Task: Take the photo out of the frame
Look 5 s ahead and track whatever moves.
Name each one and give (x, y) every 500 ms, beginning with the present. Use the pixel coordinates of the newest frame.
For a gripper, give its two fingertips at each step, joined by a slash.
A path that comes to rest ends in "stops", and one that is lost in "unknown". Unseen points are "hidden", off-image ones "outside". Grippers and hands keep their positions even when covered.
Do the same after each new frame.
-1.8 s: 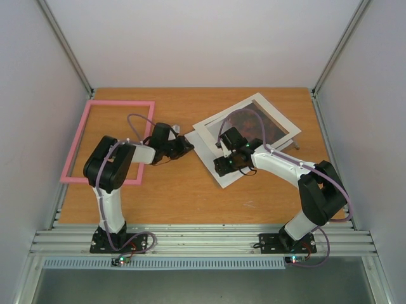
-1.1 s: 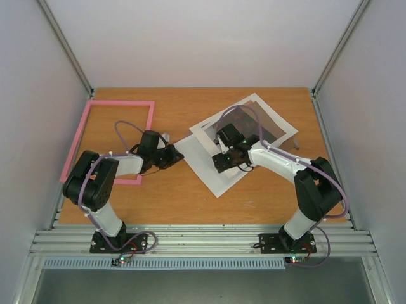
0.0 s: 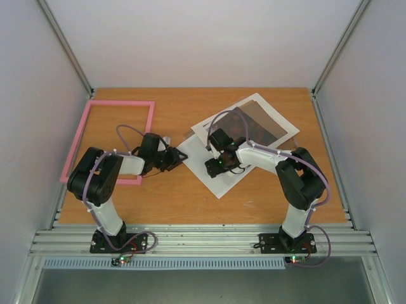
red autumn forest photo: (228, 148) (229, 148) (229, 148) (229, 147) (230, 147) (230, 146) (229, 147) (229, 147) (227, 146) (219, 148) (198, 154)
robot's left gripper: (184, 162)/(189, 158) (182, 161)/(190, 153) (180, 162)/(188, 150) (183, 158)/(189, 145) (186, 158)/(192, 148) (189, 154)/(196, 146) (192, 156)/(194, 154) (193, 154)/(193, 154) (192, 152)/(192, 152) (187, 149)/(187, 149) (169, 153)/(169, 153)
robot's right gripper: (210, 176)/(221, 165) (210, 175)/(221, 165) (220, 177)/(233, 169) (218, 176)/(230, 169) (217, 177)/(229, 169) (216, 176)/(228, 168) (215, 171)/(226, 162) (210, 172)/(220, 159) (215, 174)/(223, 159) (219, 172)/(227, 158) (218, 172)/(227, 158)

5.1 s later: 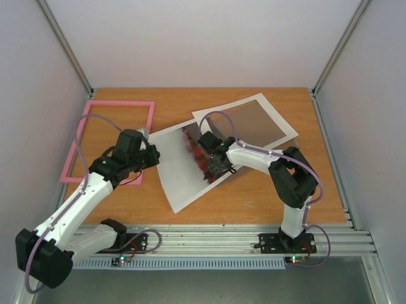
red autumn forest photo: (193, 156) (159, 150) (144, 136) (158, 131) (178, 138) (181, 139) (183, 140) (195, 138) (211, 145) (214, 150) (215, 152)
robot's left gripper: (160, 155)/(160, 155) (134, 150)/(134, 150) (122, 137)/(122, 137) (132, 135)/(132, 135) (139, 135)/(139, 135) (142, 137)/(142, 137) (127, 123)/(143, 142) (93, 120)/(125, 131) (109, 149)/(137, 150) (113, 161)/(138, 155) (109, 156)/(134, 150)
robot's right gripper: (217, 172)/(226, 157) (211, 169)/(221, 154) (199, 157)/(208, 139) (188, 129)/(193, 105) (186, 137)/(184, 114) (186, 135)/(186, 135) (187, 133)/(187, 133) (208, 116)/(208, 116) (227, 126)/(227, 126) (230, 131)/(235, 131) (243, 135)/(256, 134)

